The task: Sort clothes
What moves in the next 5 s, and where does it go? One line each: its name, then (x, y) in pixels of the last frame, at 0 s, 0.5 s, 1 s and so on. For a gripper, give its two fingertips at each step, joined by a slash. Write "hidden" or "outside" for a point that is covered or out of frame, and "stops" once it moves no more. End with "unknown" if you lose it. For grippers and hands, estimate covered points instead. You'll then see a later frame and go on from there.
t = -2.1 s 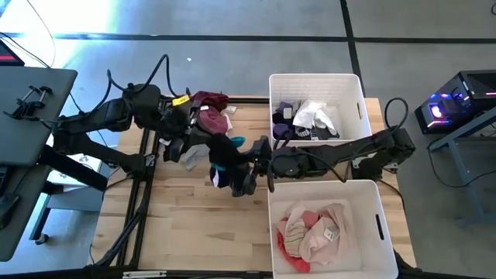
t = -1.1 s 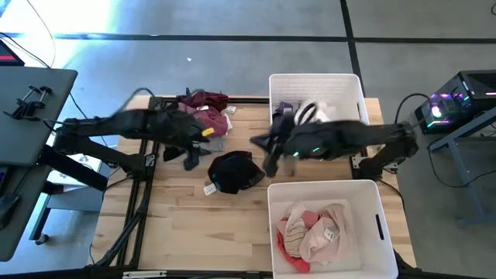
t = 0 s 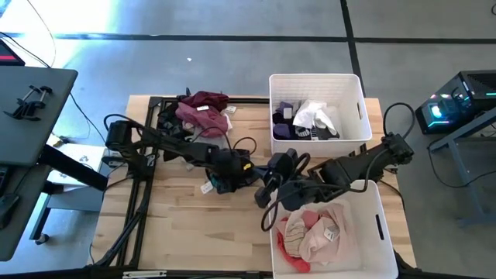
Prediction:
black garment: (233, 172) (230, 168) (222, 161) (217, 164) (223, 157) (230, 151) (219, 168) (208, 184) (209, 185) stops
robot's left gripper: (228, 175)/(228, 180) (224, 167)/(224, 167) (217, 150)/(217, 150) (217, 152)/(217, 152) (208, 145)/(208, 155) (209, 133)/(210, 145) (206, 135)/(207, 146) (191, 124)/(192, 136) stops
robot's right gripper: (253, 168)/(253, 168) (253, 169)/(253, 169) (234, 164)/(236, 160) (216, 174)/(220, 163) (234, 161)/(234, 160) (244, 155)/(244, 155) (248, 168)/(248, 168) (214, 176)/(214, 176) (222, 192)/(224, 187) (230, 191)/(235, 183) (235, 201)/(238, 194)

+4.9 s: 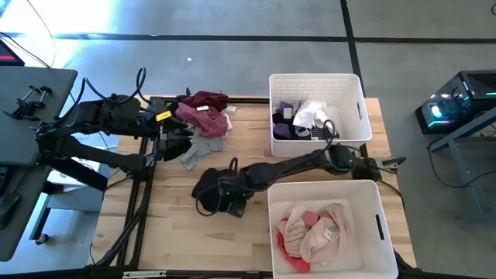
black garment: (212, 187) (210, 183) (208, 179) (200, 168) (204, 175) (206, 176) (206, 176) (201, 171) (197, 144) (254, 104) (320, 82)
robot's left gripper: (188, 127)/(190, 138) (188, 126)/(190, 138) (188, 123)/(190, 135) (188, 121)/(190, 133) (188, 122)/(190, 133) (187, 123)/(189, 135) (188, 125)/(190, 137) (183, 114)/(184, 126) (165, 101)/(164, 114) (169, 105)/(169, 118) (176, 105)/(176, 118)
robot's right gripper: (235, 201)/(238, 192) (229, 194)/(229, 194) (211, 168)/(211, 168) (202, 150)/(202, 150) (220, 183)/(225, 177) (219, 199)/(219, 187) (223, 199)/(224, 194) (193, 170)/(193, 170) (190, 131)/(191, 131) (268, 65)/(268, 65) (333, 56)/(333, 56)

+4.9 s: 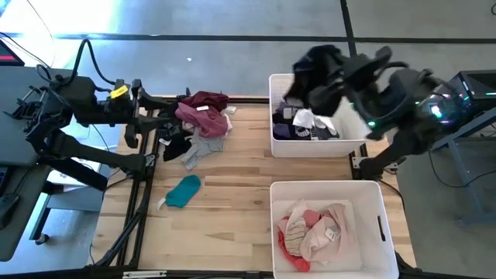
black garment: (316, 78) (336, 102) (318, 100) (315, 108) (327, 124) (285, 134) (250, 135) (253, 114) (300, 93) (320, 92) (316, 102)
robot's left gripper: (174, 106)/(174, 119) (194, 93)/(198, 107) (210, 78)/(217, 92) (206, 68)/(214, 81) (209, 65)/(216, 78) (214, 64)/(219, 78) (213, 65)/(216, 78) (210, 67)/(213, 80) (208, 58)/(212, 71) (211, 56)/(216, 68) (210, 57)/(215, 68)
robot's right gripper: (324, 50)/(325, 50) (345, 70)/(346, 70) (323, 69)/(324, 69) (352, 68)/(352, 67) (353, 91)/(353, 90) (308, 99)/(308, 98) (249, 103)/(249, 103) (256, 71)/(256, 71) (322, 43)/(322, 43) (337, 59)/(337, 59) (337, 95)/(338, 95)

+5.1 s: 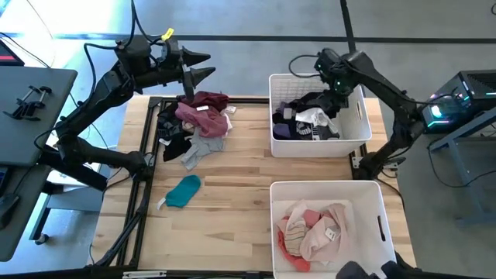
white garment: (314, 118) (314, 118) (316, 118) (317, 116) (307, 124) (292, 154) (277, 183) (275, 218) (287, 244) (294, 242) (304, 240)
robot's left gripper: (210, 57)/(215, 68) (211, 58)/(215, 68) (211, 60)/(215, 70) (211, 62)/(215, 72) (211, 63)/(215, 73) (211, 63)/(215, 73) (211, 62)/(215, 72) (209, 48)/(214, 60) (210, 53)/(215, 66) (221, 72)/(220, 88) (223, 75)/(225, 87)
robot's right gripper: (337, 99)/(338, 98) (309, 110)/(316, 107) (310, 121)/(318, 118) (314, 113)/(314, 113) (324, 73)/(324, 73) (387, 49)/(387, 49) (339, 145)/(339, 145) (327, 228)/(327, 228) (343, 222)/(343, 222) (353, 222)/(353, 222) (334, 208)/(334, 208)

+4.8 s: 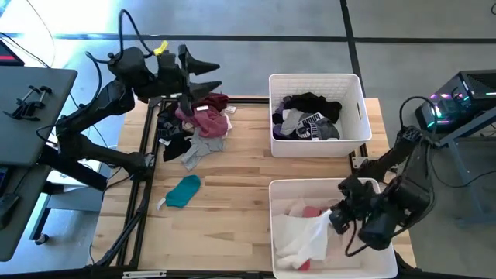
black garment: (312, 106) (312, 106) (312, 106) (312, 106) (312, 106) (312, 106) (312, 106) (312, 106) (312, 107) (307, 112) (297, 122)
light grey sock: (292, 121) (292, 121) (292, 121) (292, 121) (292, 121) (292, 121) (292, 121) (292, 121) (291, 122) (287, 130) (277, 144)
white perforated basket: (319, 115) (319, 115) (319, 115) (319, 115) (319, 115) (319, 115) (319, 115) (319, 115) (318, 116) (313, 121) (302, 134)
robot's left gripper: (221, 67)/(222, 81) (224, 98)/(227, 108) (249, 105)/(253, 115) (252, 87)/(255, 98) (241, 74)/(245, 85) (236, 76)/(240, 87) (236, 77)/(239, 88) (267, 91)/(267, 101) (284, 117)/(286, 123) (279, 148)/(279, 151) (269, 154)/(268, 157)
robot's right gripper: (332, 207)/(332, 207) (345, 211)/(345, 211) (351, 216)/(357, 209) (327, 158)/(333, 156) (300, 119)/(307, 116) (297, 114)/(301, 108) (300, 110)/(305, 104) (321, 111)/(329, 107) (309, 133)/(316, 127) (317, 153)/(323, 147) (320, 152)/(326, 145)

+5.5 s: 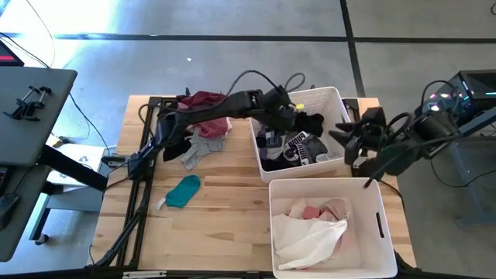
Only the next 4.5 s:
light grey sock: (277, 144) (277, 144) (280, 142) (286, 142) (291, 156) (296, 191) (309, 208) (309, 210) stops
robot's left gripper: (289, 129)/(289, 134) (280, 135)/(278, 144) (282, 133)/(282, 133) (283, 112)/(283, 112) (301, 143)/(301, 143) (303, 178)/(303, 178) (317, 194)/(317, 194) (317, 202)/(316, 208) (307, 186)/(310, 193) (252, 142)/(258, 149)
robot's right gripper: (330, 132)/(335, 126) (333, 125)/(338, 119) (332, 125)/(338, 119) (338, 117)/(344, 111) (336, 125)/(342, 118) (336, 133)/(341, 125) (344, 124)/(348, 118) (340, 128)/(344, 121) (330, 139)/(334, 131) (332, 146)/(336, 138)

